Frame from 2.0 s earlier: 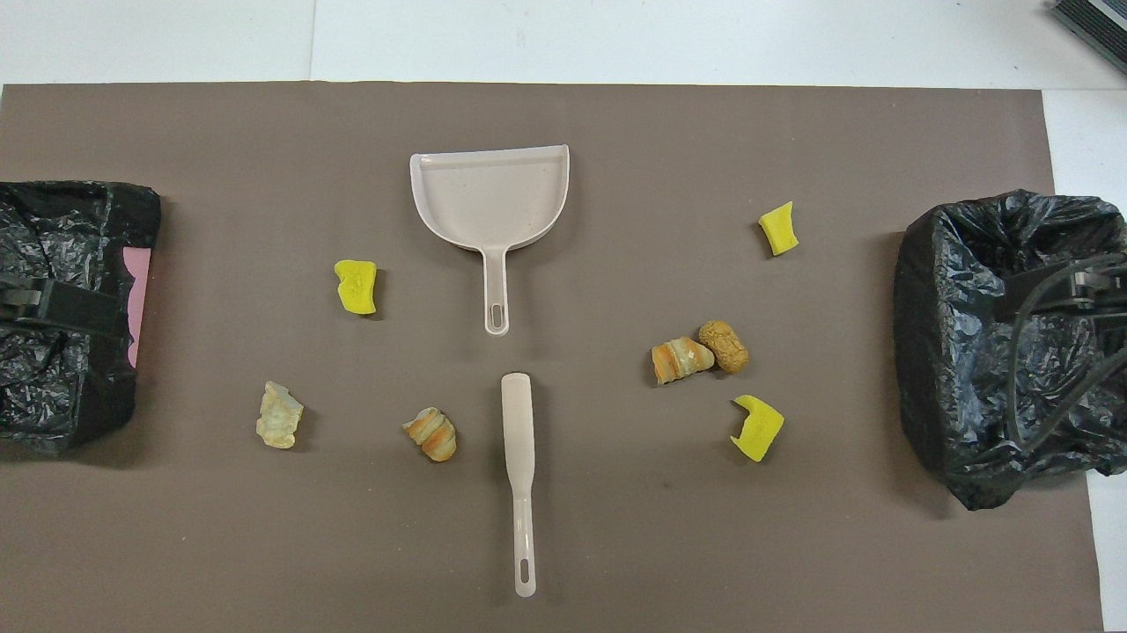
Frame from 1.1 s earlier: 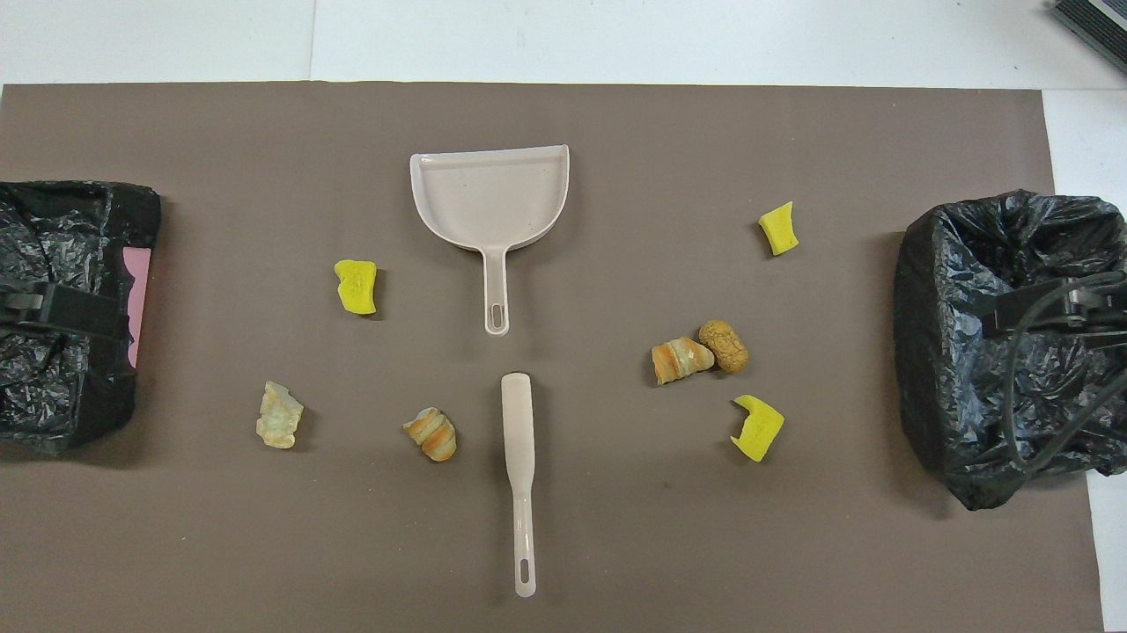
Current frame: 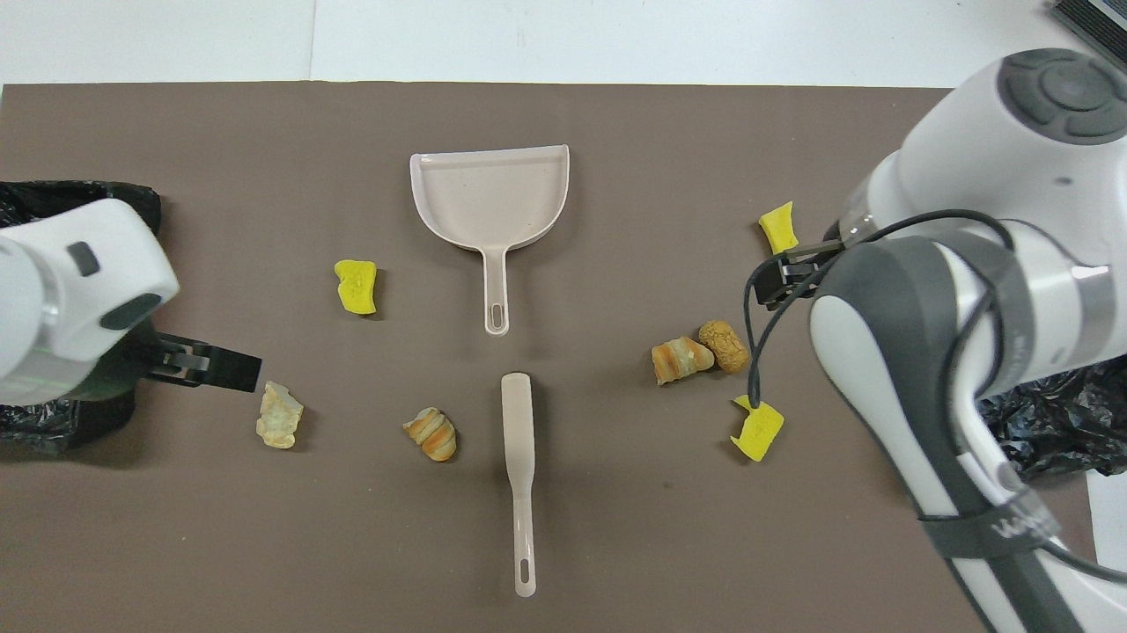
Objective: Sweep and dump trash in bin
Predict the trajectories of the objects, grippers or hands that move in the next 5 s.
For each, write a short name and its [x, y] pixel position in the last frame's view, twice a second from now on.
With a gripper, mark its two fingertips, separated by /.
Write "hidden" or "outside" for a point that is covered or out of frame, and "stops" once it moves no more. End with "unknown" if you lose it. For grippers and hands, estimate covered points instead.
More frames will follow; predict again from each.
beige dustpan: [491, 215] [491, 215] [491, 215] [491, 215] [494, 213] [515, 202] [567, 182] [603, 220] [592, 302] [583, 358] [570, 362]
beige hand brush: [519, 478] [519, 478] [519, 478] [519, 478] [519, 478] [518, 477] [479, 454] [337, 438] [248, 428] [222, 449] [278, 473]
pale bread piece: [278, 415] [278, 415] [278, 415] [278, 415] [278, 415] [278, 415] [278, 415] [278, 415] hidden [282, 415] [307, 414]
robot's left gripper: [243, 373]/[145, 357] [413, 460]/[327, 452] [514, 528]/[438, 526] [561, 537]/[494, 534] [547, 537]/[504, 536] [527, 542]/[508, 541] [500, 514]/[480, 515] [365, 504]/[343, 509] [260, 475]/[238, 482] [236, 510]/[215, 517] [294, 535]/[273, 540]
robot's right gripper: [849, 288]/[771, 301] [720, 280]/[649, 288] [605, 279]/[538, 284] [547, 265]/[485, 268] [517, 281]/[477, 284] [532, 270]/[510, 270] [606, 247]/[583, 251] [682, 260]/[665, 274] [687, 306]/[681, 327] [669, 341]/[669, 363] [650, 340]/[652, 361]

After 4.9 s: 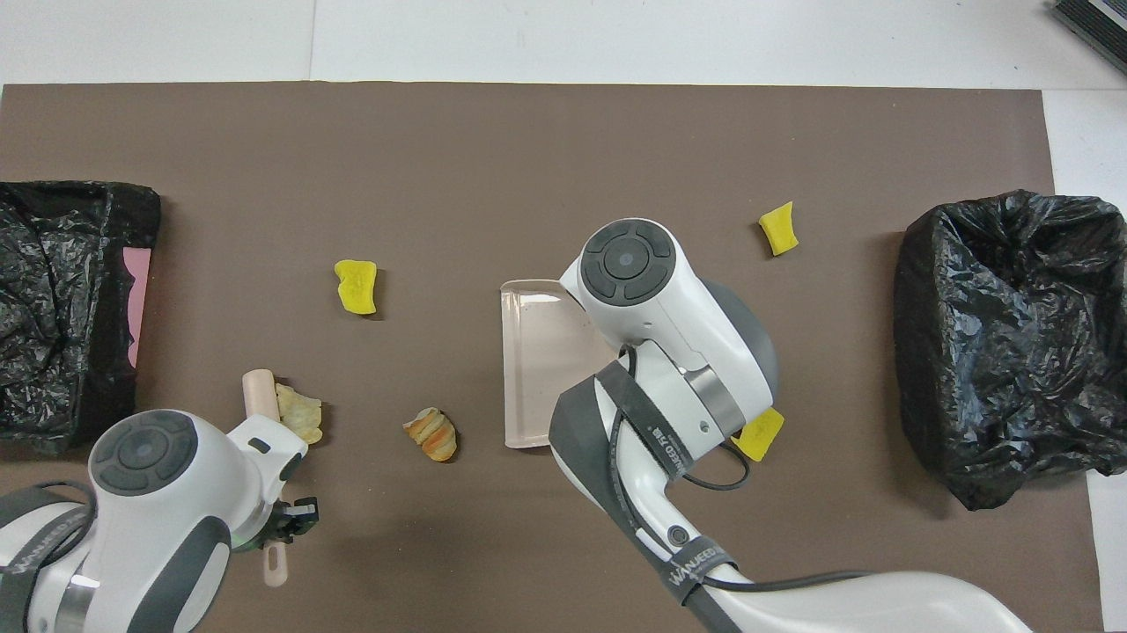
beige dustpan: [570, 362] [563, 362] [557, 362] [553, 359] [551, 352] [552, 345] [550, 343] [542, 349] [538, 351] [536, 350] [540, 330]
beige hand brush: [268, 473] [356, 468] [422, 453] [478, 437] [493, 382] [403, 326] [300, 293] [313, 325] [388, 373] [467, 406] [448, 384]
yellow sponge scrap: [356, 287] [356, 287] [356, 287] [356, 287] [356, 287] [356, 287] [356, 287] [376, 303] [437, 343] [513, 368] [500, 342]
pale bread piece: [298, 415] [378, 407] [438, 404] [488, 422] hidden [484, 406] [479, 405] [471, 411] [476, 413] [510, 412] [508, 388]
striped croissant piece: [430, 433] [432, 433] [465, 426] [504, 381] [524, 365] [515, 364] [514, 363] [507, 368] [513, 372] [546, 381] [542, 360]
robot's left gripper: [284, 533]/[263, 539] [373, 528]/[354, 533] [441, 512]/[423, 516] [496, 505]/[477, 508] [534, 452]/[516, 454] [431, 377]/[413, 383] [306, 355]/[287, 360] [299, 389]/[281, 387] [382, 447]/[365, 441] [466, 478]/[449, 474] [456, 450]/[438, 449]
robot's right gripper: [652, 340]/[653, 362] [647, 340]/[648, 362] [641, 340]/[642, 361] [638, 338]/[638, 360] [634, 337]/[634, 358] [635, 334]/[633, 356] [635, 333]/[633, 355] [626, 340]/[625, 361] [620, 341]/[619, 362] stops

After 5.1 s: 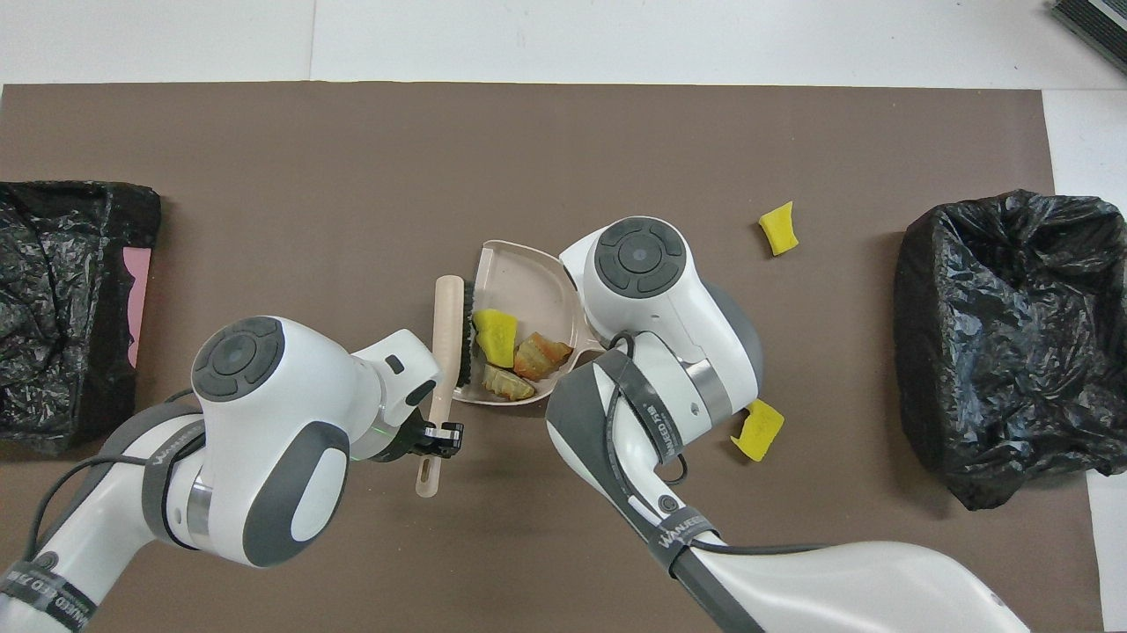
beige dustpan: [541, 325] [543, 311] [580, 287] [651, 262] [764, 250] [911, 252] [1045, 283] [1103, 319] [1125, 342] [1125, 328] [1040, 307]
beige hand brush: [442, 378] [404, 353] [430, 425] [475, 517] [496, 559] [498, 567] stops
yellow sponge scrap: [495, 336] [495, 322] [529, 297] [599, 274] [711, 262] [856, 264] [981, 294] [1023, 337] [1017, 337] [1004, 327] hidden
pale bread piece: [507, 383] [519, 371] [555, 348] [629, 328] [740, 317] [882, 319] [1001, 352] [1029, 388] [1044, 413] stops
striped croissant piece: [541, 355] [549, 341] [587, 319] [659, 294] [771, 283] [918, 283] [1047, 311] [1089, 345] [1072, 358] hidden [1046, 350]
robot's left gripper: [447, 447]/[429, 446] [411, 418]/[392, 419] [449, 490]/[429, 492] [489, 594]/[469, 596] outside outside outside [532, 556]/[462, 563] [422, 391]/[340, 387] [271, 284]/[172, 275] [141, 248]/[34, 236]
robot's right gripper: [621, 334]/[617, 355] [634, 322]/[630, 343] [665, 296]/[661, 316] [754, 265]/[752, 287] [865, 246]/[864, 268] [1032, 247]/[1033, 271] outside outside outside outside outside

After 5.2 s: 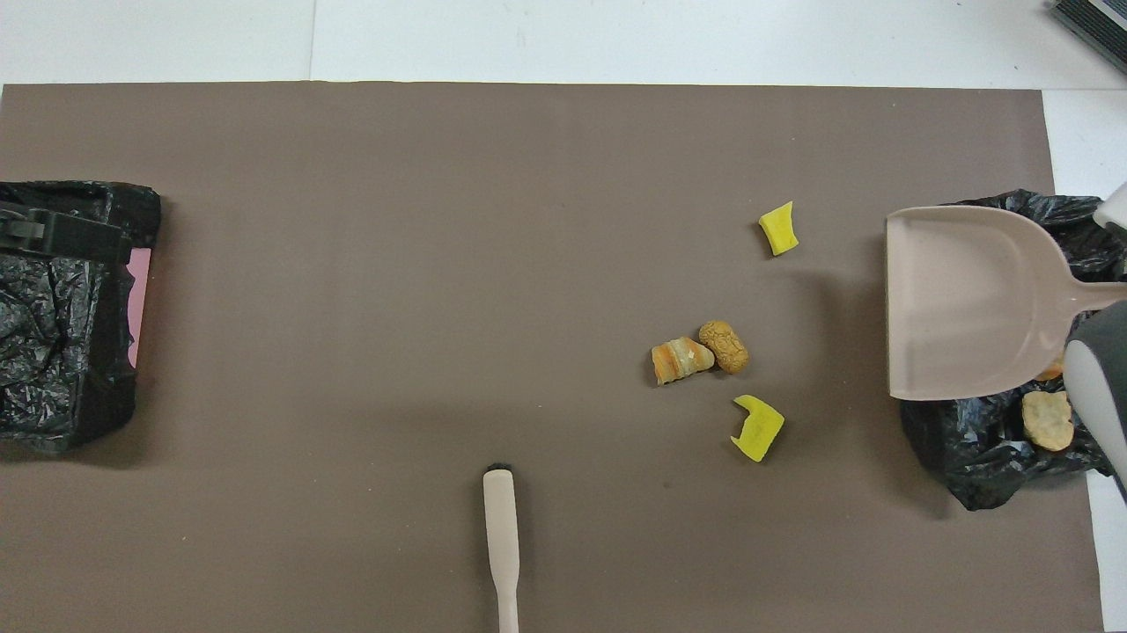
beige dustpan: [988, 301] [822, 288] [690, 274] [605, 258] [544, 256] [514, 262] stops
robot's left gripper: [118, 249]/[11, 236] [106, 261]/outside [106, 278]/outside [95, 305]/outside [93, 305]/outside [92, 304]/outside [113, 279]/[7, 267] [307, 249]/[219, 228] [509, 264]/[435, 255] [532, 309]/[466, 301] [549, 328]/[487, 323]
robot's right gripper: outside [937, 297]/[931, 320] [771, 329]/[756, 345] [662, 331]/[641, 339] [565, 324]/[543, 325] [536, 329]/[497, 330] [564, 401]/[490, 409] [549, 508]/[483, 522] [537, 588]/[483, 597] [527, 625]/[484, 629] [520, 624]/[502, 625]

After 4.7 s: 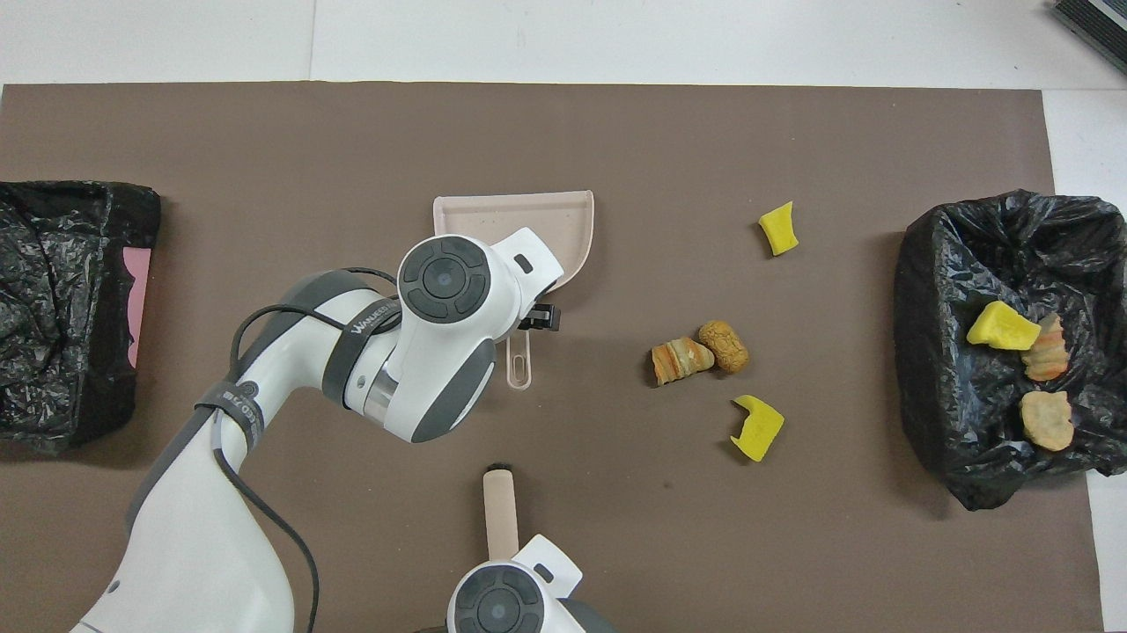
beige dustpan: [514, 262] [514, 262] [519, 255] [500, 261] [499, 282] [501, 309] [511, 333] [517, 346] [514, 348] [509, 343] [507, 341]
beige hand brush: [504, 570] [527, 555] [603, 495] [705, 441] [776, 462] [750, 459] [711, 429] [656, 404] [583, 405] [619, 384] [733, 330]
striped croissant piece: [681, 359] [681, 359] [681, 359] [681, 359] [681, 359] [681, 359] [656, 340] [610, 311] [585, 298] stops
brown bread nugget: [722, 345] [722, 345] [722, 345] [722, 345] [722, 345] [722, 345] [696, 322] [651, 287] [680, 240] [698, 223] [697, 223]
yellow sponge scrap: [757, 427] [757, 427] [757, 427] hidden [754, 425] [727, 409] [690, 376] [629, 341] [534, 318] [494, 309] [488, 308]
robot's left gripper: [535, 319]/[471, 312] [539, 326]/[493, 323] [521, 321]/[499, 320] [463, 331]/[442, 321] [435, 341]/[420, 324] [417, 346]/[410, 324] [425, 362]/[421, 341] [431, 374]/[428, 352] [429, 374]/[426, 352] [427, 376]/[421, 355] [425, 384]/[418, 363]
robot's right gripper: [524, 627]/[492, 630] [526, 611]/[508, 609] [603, 551]/[585, 547] [712, 475]/[693, 470] [781, 526]/[763, 518] [762, 528]/[744, 521] [710, 466]/[692, 460] [654, 444]/[637, 440] [569, 457]/[552, 456] [620, 436]/[601, 435] [758, 376]/[738, 377]

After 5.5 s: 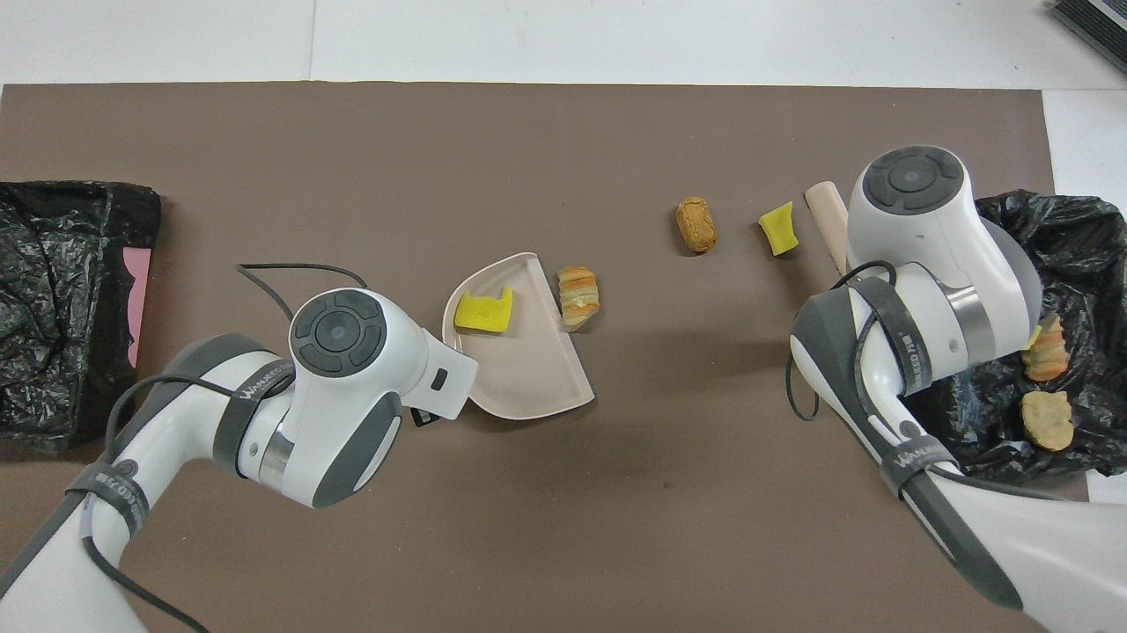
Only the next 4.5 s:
beige dustpan: [507, 341] [505, 341] [505, 341] [505, 341] [504, 340] [502, 338] [493, 334] [482, 333] [473, 334] [447, 326]
beige hand brush: [851, 271] [830, 256] [738, 269] [657, 296] [601, 336] [605, 342] [636, 330] [608, 351] [557, 392] [585, 387]
striped croissant piece: [578, 295] [578, 295] [578, 295] [570, 306] [537, 354] [520, 375] [512, 373] [497, 375] [485, 382] [451, 376]
brown bread nugget: [696, 223] [695, 223] [659, 230] [578, 249] [516, 285] [484, 302] [475, 299] [467, 297] [465, 297] [438, 289]
yellow sponge scrap: [484, 309] [481, 309] [481, 309] [480, 314] [477, 332] [473, 340] [464, 337] [456, 334] [452, 334] [420, 323]
small yellow sponge scrap: [778, 229] [773, 229] [693, 243] [609, 272] [555, 319] [539, 327] [544, 310] [525, 319] [501, 342] [489, 342]
robot's left gripper: [425, 385]/[417, 364] [424, 384]/[416, 364] [423, 384]/[415, 364] [423, 384]/[414, 364] [423, 384]/[414, 364] [419, 382]/[410, 362] [407, 377]/[399, 356] [395, 371]/[389, 349] [389, 369]/[384, 347] [355, 355]/[352, 333]
robot's right gripper: [886, 319]/[867, 326] [856, 288]/[840, 296] [767, 296]/[752, 304] [681, 326]/[667, 335] [631, 373]/[619, 385] [622, 385]/[609, 395] [678, 368]/[662, 376] [619, 397]/[603, 404] [576, 444]/[560, 452] [611, 429]/[595, 436]

